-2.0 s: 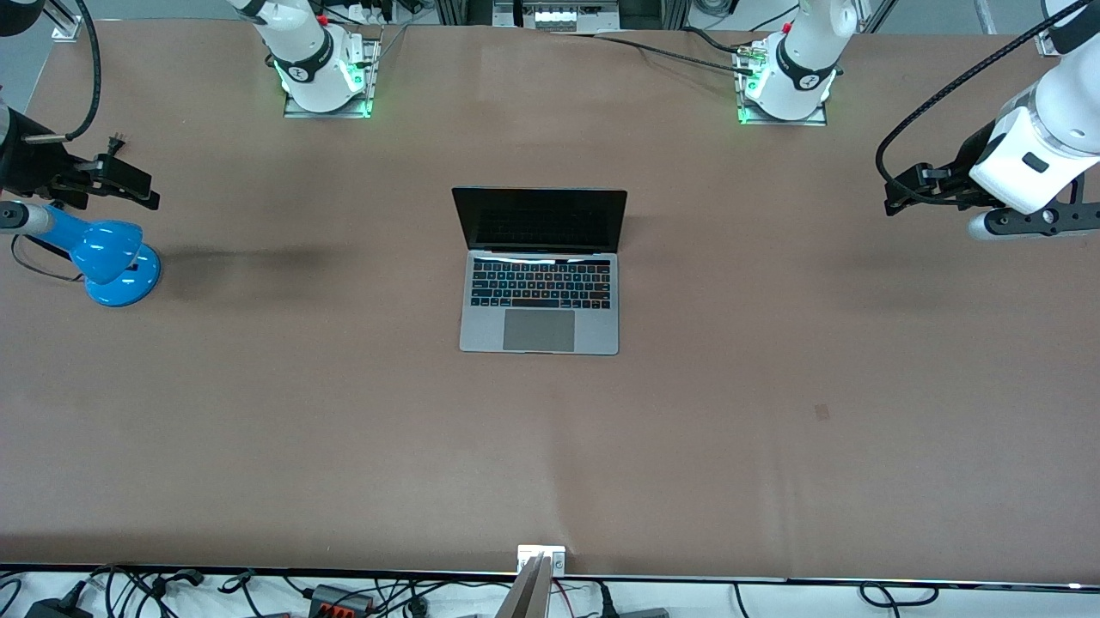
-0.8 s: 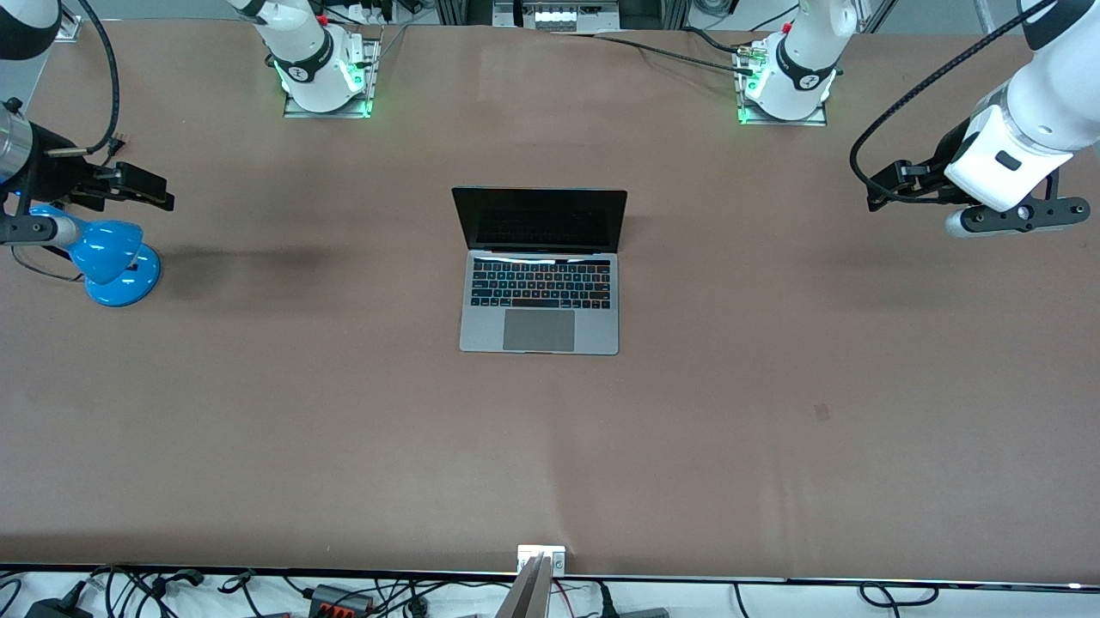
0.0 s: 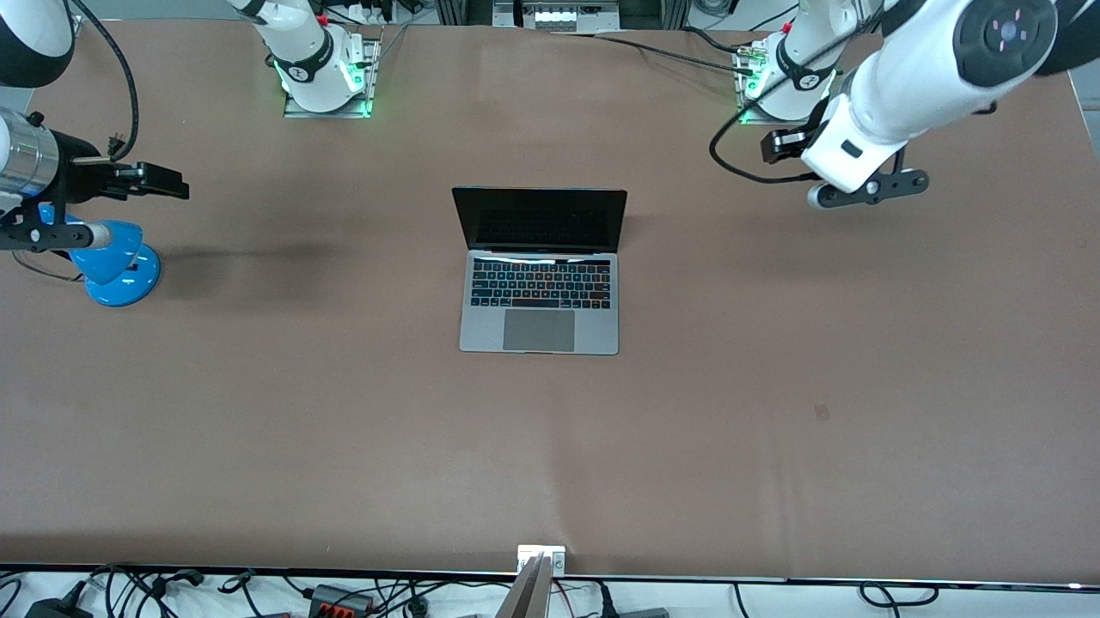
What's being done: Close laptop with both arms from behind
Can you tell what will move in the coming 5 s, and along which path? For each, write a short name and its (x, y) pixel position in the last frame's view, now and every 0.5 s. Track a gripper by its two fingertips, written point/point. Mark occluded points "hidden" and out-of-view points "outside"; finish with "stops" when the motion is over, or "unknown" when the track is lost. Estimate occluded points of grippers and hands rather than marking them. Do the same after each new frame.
silver laptop: (540, 270) (540, 270) (540, 270) (540, 270) (540, 270) (540, 270) (540, 270) (540, 274) (540, 295) stops
robot's left gripper: (771, 157)/(815, 150) (753, 155)/(758, 154) (688, 159)/(688, 159) (638, 165)/(638, 165) (622, 162)/(623, 163) (620, 171)/(620, 171) (616, 176)/(617, 176) (612, 187)/(612, 187) (615, 210)/(615, 210) (613, 242)/(614, 242) (605, 269)/(606, 269)
robot's right gripper: (128, 193)/(185, 192) (165, 174)/(175, 173) (203, 135)/(203, 135) (287, 121)/(288, 121) (385, 139)/(385, 139) (453, 163)/(454, 163) (479, 183)/(480, 183) (477, 205)/(477, 205) (474, 239)/(475, 239) (473, 273)/(473, 273) (473, 302)/(473, 302)

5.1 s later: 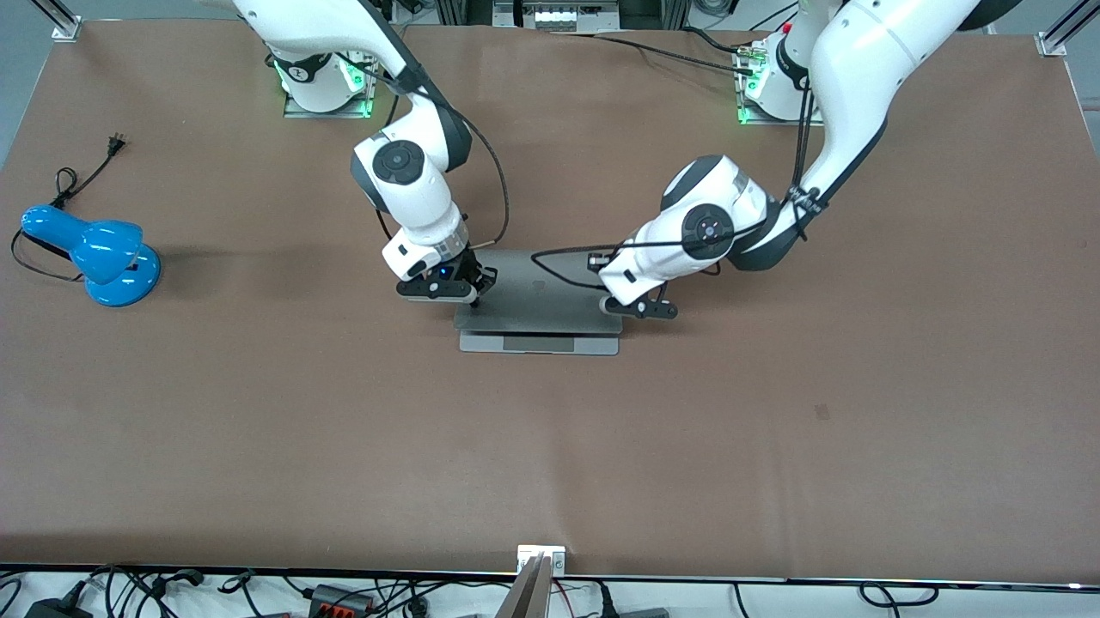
robot's left gripper: (604, 274)/(604, 274) (594, 294)/(595, 294) (597, 305)/(597, 305) (597, 307)/(597, 307) (603, 314)/(603, 314) (608, 318)/(608, 318) (661, 319)/(661, 319) (776, 280)/(779, 280) (854, 235)/(883, 240) (864, 227)/(928, 236) (877, 227)/(945, 235)
robot's right gripper: (474, 304)/(474, 304) (484, 318)/(484, 318) (484, 318)/(485, 318) (484, 318)/(485, 318) (482, 323)/(482, 323) (473, 318)/(473, 318) (414, 290)/(414, 290) (301, 229)/(314, 227) (155, 184)/(211, 178) (89, 223)/(156, 216) (55, 307)/(130, 297)

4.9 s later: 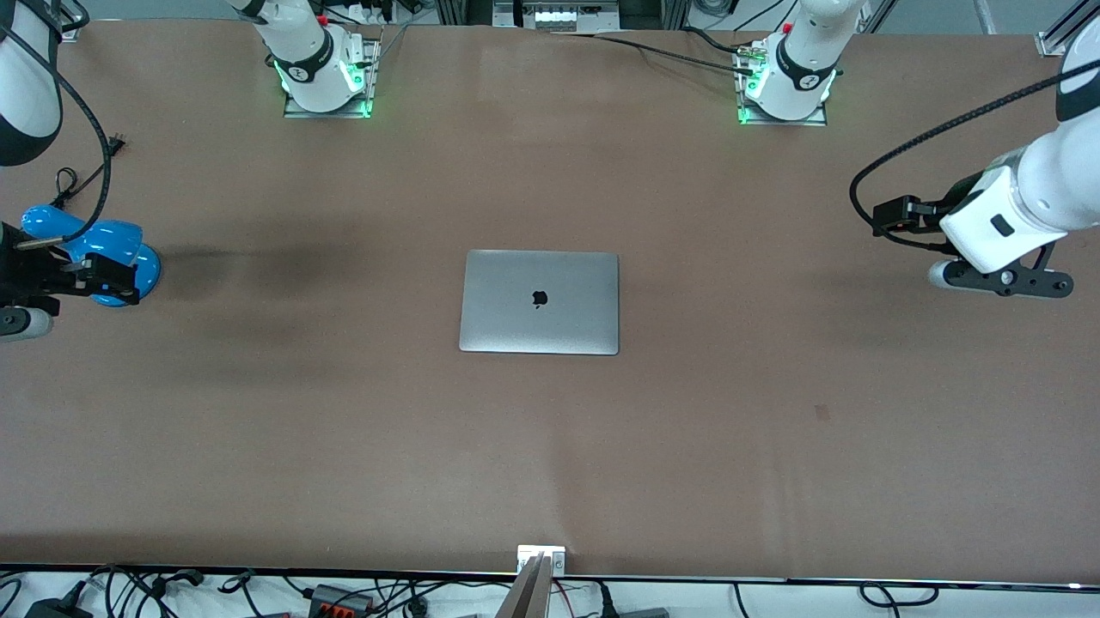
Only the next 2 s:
robot's left gripper: (877, 230)/(945, 237) (871, 222)/(943, 221) (884, 215)/(953, 213) (897, 231)/(965, 228) (877, 225)/(944, 220)
robot's right gripper: (60, 307)/(134, 297) (36, 203)/(113, 197) (52, 216)/(121, 216) stops

